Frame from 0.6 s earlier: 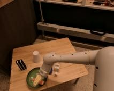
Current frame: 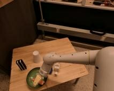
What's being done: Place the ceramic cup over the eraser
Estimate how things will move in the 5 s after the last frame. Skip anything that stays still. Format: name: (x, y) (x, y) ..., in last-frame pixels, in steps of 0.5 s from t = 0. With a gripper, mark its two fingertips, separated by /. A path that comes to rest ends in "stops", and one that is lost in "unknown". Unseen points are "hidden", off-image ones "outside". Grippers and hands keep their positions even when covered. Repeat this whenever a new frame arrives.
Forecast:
robot's right gripper: (44, 78)/(35, 86) (44, 78)/(35, 86) (44, 78)/(35, 86) (44, 78)/(35, 86) (44, 75)/(34, 84) (43, 62)/(33, 70) (45, 52)/(35, 59) (45, 52)/(35, 59) (41, 51)/(32, 60) (40, 49)/(31, 57) (40, 51)/(32, 58)

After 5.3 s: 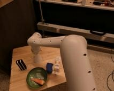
white ceramic cup: (37, 57) (37, 57) (35, 53) (28, 51) (22, 54) (17, 60) (17, 60) (17, 61) (21, 64) (22, 66) (21, 68)
robot's right gripper: (40, 52)/(32, 58) (37, 55)/(35, 57) (34, 52)/(34, 52) (28, 47)/(27, 47) (22, 52)/(21, 52) (18, 58)/(17, 59) (17, 59)/(16, 59) (17, 59)/(16, 60) (21, 61)/(19, 64) (25, 60)/(19, 69) (25, 61)/(17, 71)

